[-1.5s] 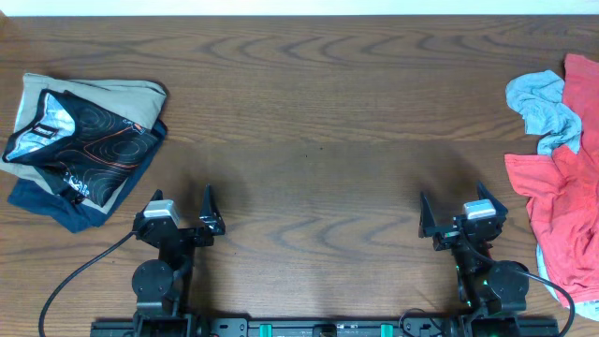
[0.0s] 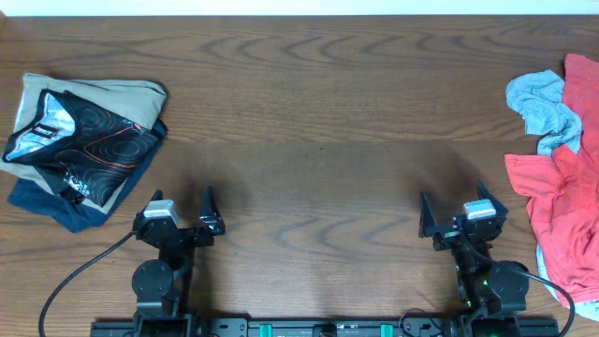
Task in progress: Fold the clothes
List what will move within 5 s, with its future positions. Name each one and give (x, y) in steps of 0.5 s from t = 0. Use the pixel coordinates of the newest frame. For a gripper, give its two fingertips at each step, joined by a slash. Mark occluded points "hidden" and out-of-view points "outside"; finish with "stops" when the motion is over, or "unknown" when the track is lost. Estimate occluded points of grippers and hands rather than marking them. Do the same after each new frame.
red T-shirt: (569, 194) (569, 194) (569, 194) (569, 194) (569, 194) (569, 194) (569, 194) (576, 187) (570, 167) (510, 165) (496, 166)
robot's left gripper: (162, 193)/(209, 188) (162, 192)/(209, 188) (169, 197)/(214, 193) (168, 201)/(215, 193) (173, 208)/(219, 199) stops
robot's right gripper: (423, 193)/(474, 183) (423, 193)/(474, 183) (422, 194)/(472, 187) (427, 182)/(476, 180) (449, 149)/(498, 154) (497, 167)/(531, 179) (527, 182)/(540, 190) (549, 166)/(549, 166) (559, 115)/(559, 115) (433, 132)/(435, 127) (431, 152)/(463, 150)

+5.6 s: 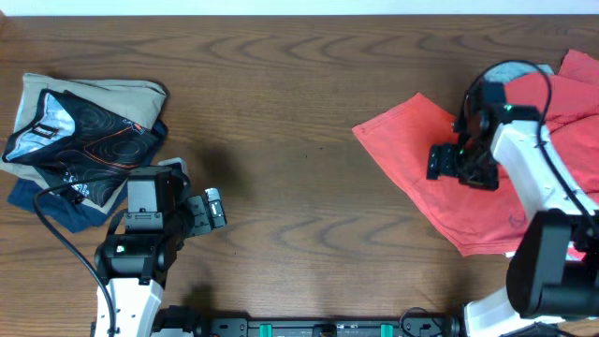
red T-shirt: (496, 166) (497, 165) (526, 159) (528, 157) (439, 170) (418, 177) (416, 178) (416, 178) (412, 173) (324, 121) (323, 117)
light blue garment: (549, 180) (549, 180) (549, 181) (536, 185) (507, 189) (500, 190) (499, 190) (499, 190) (499, 190) (484, 193) (484, 193)
robot's left gripper: (174, 209)/(219, 199) (174, 209)/(219, 200) (174, 209)/(219, 200) (174, 209)/(219, 199) (174, 209)/(219, 199) (175, 199)/(219, 186) (224, 202)/(260, 190) (297, 206)/(328, 208) (277, 153)/(279, 153) (182, 102)/(228, 94) (262, 186)/(302, 179)
robot's right gripper: (429, 177)/(468, 185) (440, 190)/(452, 194) (488, 152)/(488, 152) (472, 80)/(472, 80) (396, 100)/(399, 98) (398, 117)/(446, 105) (455, 121)/(511, 126) (464, 127)/(521, 133) (464, 129)/(521, 136) stops

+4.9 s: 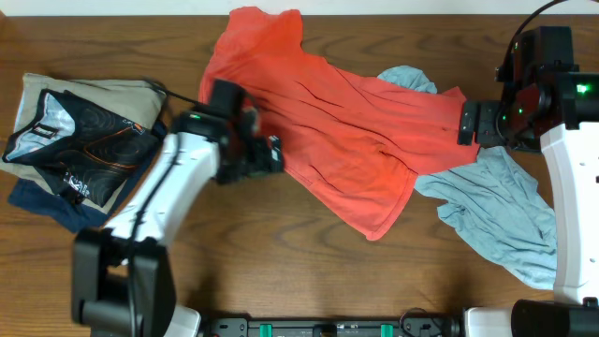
red T-shirt: (323, 117) (323, 117) (322, 117) (301, 131) (285, 141) (286, 141) (290, 141) (290, 141) (289, 141) (287, 139) (310, 151)
light blue garment: (484, 193) (484, 193) (484, 193) (477, 196) (472, 198) (473, 195) (478, 189) (478, 192) (477, 192) (477, 191) (522, 198)
robot's left gripper: (247, 175)/(288, 167) (319, 196)/(358, 193) (323, 190)/(324, 190) (222, 200)/(223, 200) (196, 203)/(197, 202) stops
robot's right gripper: (464, 131)/(521, 138) (464, 133)/(521, 139) (464, 132)/(521, 139) (458, 147)/(504, 152) (412, 194)/(421, 194) (405, 190)/(415, 191) (532, 205)/(536, 208) (489, 147)/(505, 158) (439, 180)/(470, 183) (459, 173)/(459, 173) (553, 186)/(554, 186)

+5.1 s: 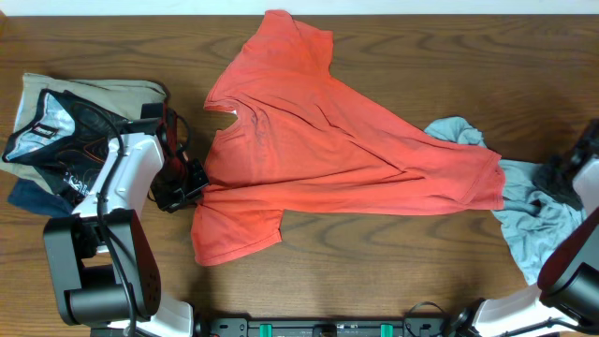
light blue garment: (528, 198) (537, 205) (541, 209) (548, 212) (561, 218) (566, 232) (567, 229) stops
robot's right gripper: (559, 190)/(560, 190) (572, 178)/(585, 194) (493, 136)/(523, 148) (517, 164)/(517, 164) outside (511, 144)/(530, 160) (438, 153)/(460, 160) (411, 163)/(421, 163) (415, 142)/(433, 142) (450, 133)/(474, 136) (471, 157)/(500, 167)

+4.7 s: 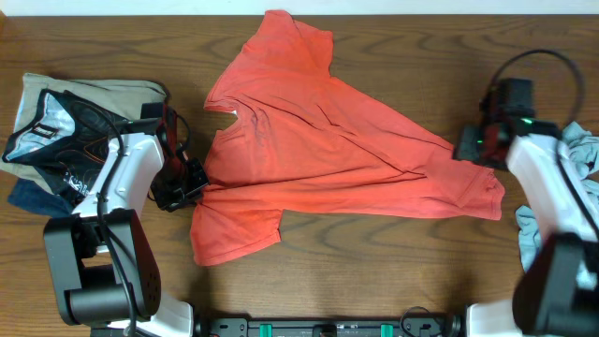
red T-shirt: (314, 153) (314, 153) (319, 151) (324, 150) (329, 148) (330, 147) (330, 147) (327, 145) (319, 138) stops
robot's right gripper: (461, 147)/(490, 155) (459, 180)/(484, 190) (457, 198)/(460, 199) (463, 163)/(463, 163) (460, 102)/(500, 117) (462, 163)/(506, 181) (455, 176)/(491, 191) (472, 177)/(472, 177) (451, 130)/(489, 146) (458, 151)/(494, 166) (465, 153)/(476, 157)

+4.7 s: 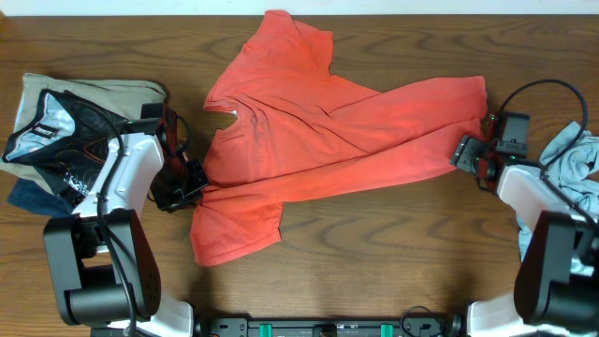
red T-shirt: (319, 139) (320, 139) (321, 139) (322, 139) (322, 139) (323, 140) (327, 142) (326, 138) (319, 134) (335, 165) (345, 152)
robot's left gripper: (198, 204)/(199, 203) (198, 204)/(199, 203) (198, 203)/(199, 202) (198, 203)/(199, 202) (198, 203)/(199, 202) (198, 203)/(199, 202) (204, 212)/(205, 212) (201, 175)/(202, 175) (155, 115)/(156, 115) (82, 95)/(84, 95) (156, 46)/(157, 46)
robot's right gripper: (461, 150)/(492, 163) (469, 169)/(469, 169) (471, 144)/(505, 157) (465, 173)/(502, 187) (462, 172)/(491, 184) (472, 172)/(473, 172) (471, 194)/(471, 194) (489, 170)/(489, 170) (548, 114)/(548, 114) outside (572, 51)/(572, 51)

